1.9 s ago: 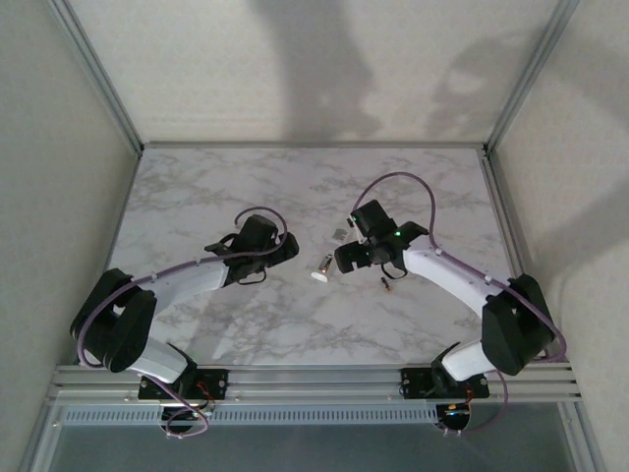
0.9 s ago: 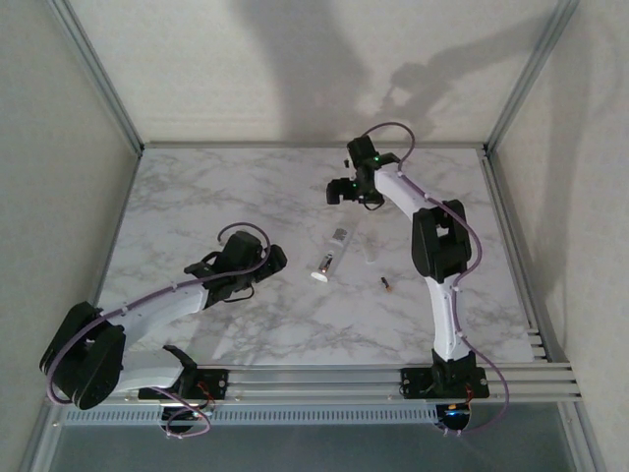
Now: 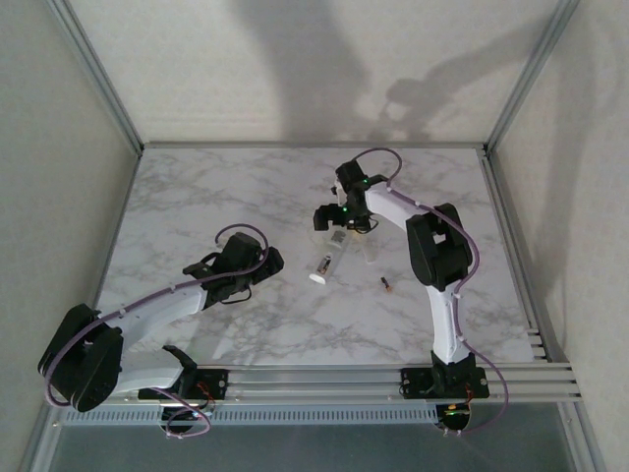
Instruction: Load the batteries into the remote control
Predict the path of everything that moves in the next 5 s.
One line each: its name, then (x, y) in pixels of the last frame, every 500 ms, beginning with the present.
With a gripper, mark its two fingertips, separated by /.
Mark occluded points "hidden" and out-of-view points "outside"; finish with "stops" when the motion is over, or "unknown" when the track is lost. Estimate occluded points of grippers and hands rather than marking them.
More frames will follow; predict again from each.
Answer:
white remote control: (331, 252) (326, 260) stops
black and copper battery: (324, 265) (316, 274) (313, 278) (312, 279) (312, 279) (312, 279) (312, 279) hidden hidden hidden hidden
robot's left gripper: (246, 275)/(275, 259) (245, 275)/(274, 259) (246, 276)/(276, 261) (251, 270)/(281, 257) (249, 269)/(278, 255) (236, 278)/(264, 260) (229, 286)/(255, 267) stops
robot's right gripper: (320, 228)/(349, 229) (317, 239)/(347, 240) (321, 250)/(351, 250) (325, 241)/(357, 241) (319, 246)/(350, 243) (297, 255)/(328, 245) (291, 270)/(318, 256) (302, 284)/(328, 268) stops

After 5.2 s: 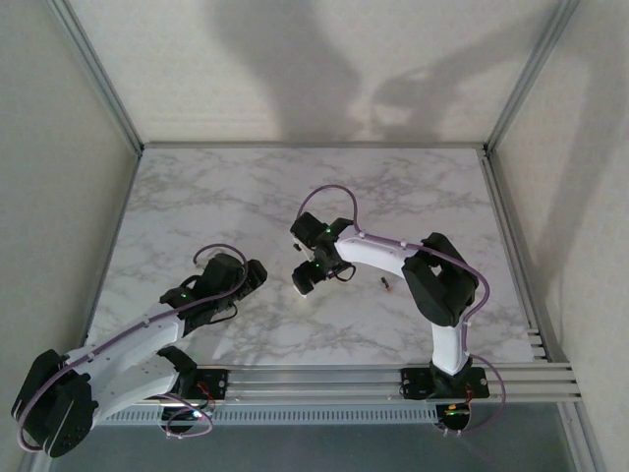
robot's left gripper: (231, 289)/(258, 270) (231, 289)/(258, 270) (231, 289)/(257, 270) (231, 289)/(257, 270) (231, 289)/(257, 270) (231, 290)/(257, 270) (231, 290)/(257, 271) (259, 274)/(276, 266) (286, 280)/(302, 275) (283, 278)/(306, 272) (282, 276)/(306, 270)
robot's right gripper: (306, 287)/(331, 271) (305, 286)/(332, 271) (305, 284)/(331, 271) (306, 283)/(331, 271) (308, 283)/(331, 271) (310, 284)/(332, 272) (308, 283)/(332, 269) (335, 257)/(356, 252) (378, 278)/(393, 278) (373, 278)/(388, 280) (365, 277)/(380, 279)

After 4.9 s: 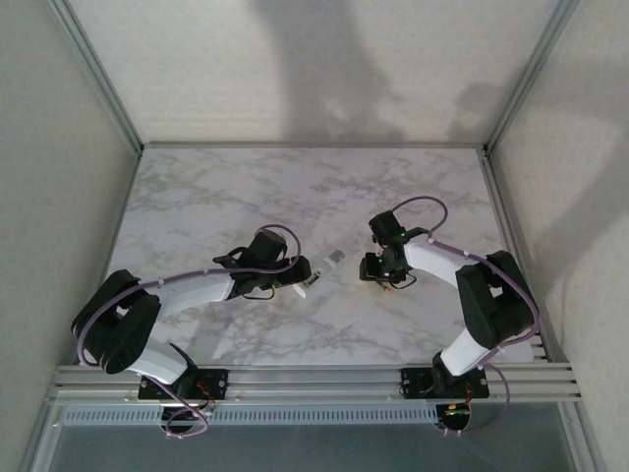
black and copper battery: (383, 285) (380, 288) (380, 288) (380, 288) (379, 288) (376, 288) (373, 288) stops
robot's left gripper: (282, 276)/(306, 270) (279, 276)/(306, 269) (276, 270)/(304, 263) (274, 266)/(303, 259) (272, 265)/(301, 258) (271, 266)/(300, 260) stops
robot's right gripper: (366, 277)/(381, 278) (370, 269)/(388, 273) (384, 282)/(393, 294) (384, 283)/(388, 297) (384, 285)/(387, 298) (384, 287)/(387, 297) (371, 275)/(377, 292) (368, 286)/(372, 304) (370, 289)/(373, 304) (371, 295)/(373, 304) (374, 296)/(376, 302)

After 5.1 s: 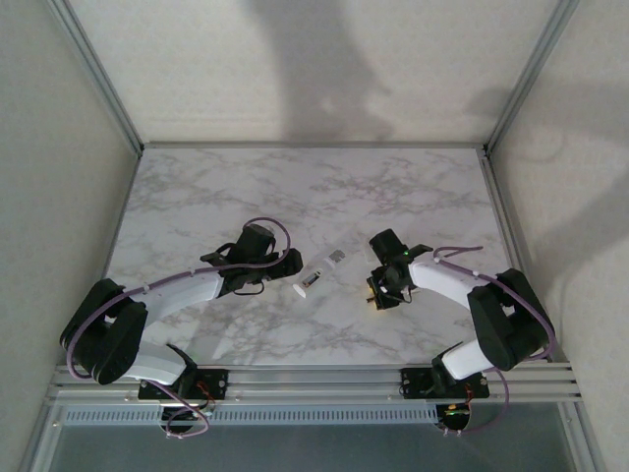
black and copper battery: (372, 293) (370, 293) (370, 288) (370, 281) (371, 274) (365, 271) (339, 271) (316, 276) (313, 280) (313, 282) (313, 285)
robot's left gripper: (267, 268)/(296, 261) (267, 268)/(296, 261) (267, 271)/(295, 263) (279, 276)/(306, 268) (295, 279)/(319, 271) (304, 286)/(327, 277) (270, 277)/(292, 266) (262, 297)/(286, 287) stops
robot's right gripper: (373, 293)/(377, 303) (372, 295)/(375, 301) (374, 289)/(375, 292) (375, 275)/(377, 278) (372, 273)/(375, 276) (369, 271)/(372, 274) (335, 267)/(338, 269) (317, 273)/(320, 275) (314, 278)/(318, 279) stops

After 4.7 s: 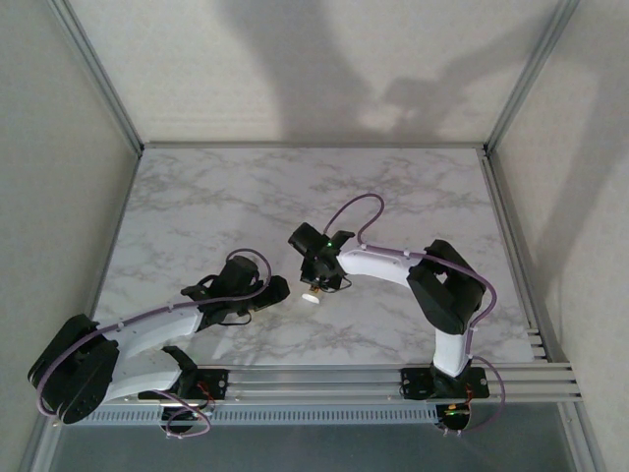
robot's right gripper: (313, 280)/(317, 282) (313, 281)/(317, 283) (310, 286)/(322, 289) (317, 278)/(329, 279) (311, 285)/(319, 286) (311, 288)/(317, 289) (314, 287)/(317, 288) (315, 284)/(319, 285) (311, 286)/(320, 288) (306, 281)/(322, 282) (310, 296)/(333, 284)

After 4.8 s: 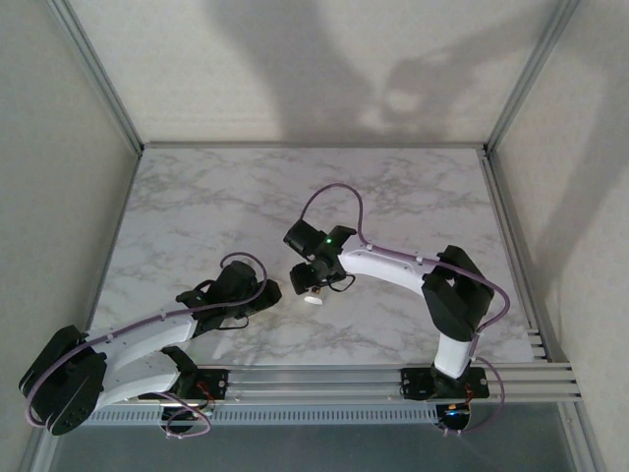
robot's right gripper: (302, 285)/(326, 277) (318, 303)/(334, 292) (311, 296)/(325, 287) (305, 284)/(325, 270) (302, 284)/(321, 266) stops

